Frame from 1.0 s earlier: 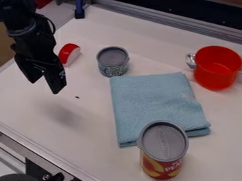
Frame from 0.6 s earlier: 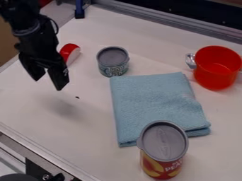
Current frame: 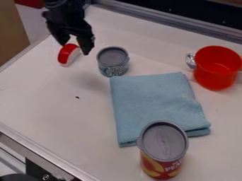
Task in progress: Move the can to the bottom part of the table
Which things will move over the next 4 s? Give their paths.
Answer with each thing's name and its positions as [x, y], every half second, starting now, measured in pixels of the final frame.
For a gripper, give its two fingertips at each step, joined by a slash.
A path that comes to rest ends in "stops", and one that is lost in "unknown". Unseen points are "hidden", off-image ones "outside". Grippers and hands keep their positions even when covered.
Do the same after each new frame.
small blue tuna can: [113, 62] [113, 62] [113, 62] [112, 63] [107, 67] [88, 70] [75, 83] [68, 103] [64, 116]
black robot gripper: [63, 45]/[86, 54] [96, 33]/[117, 43] [116, 34]/[134, 46] [118, 48]/[132, 60] [112, 57]/[127, 70] [92, 58]/[107, 70] [78, 70]/[95, 81] [70, 87]/[89, 98] [68, 101]/[87, 113]

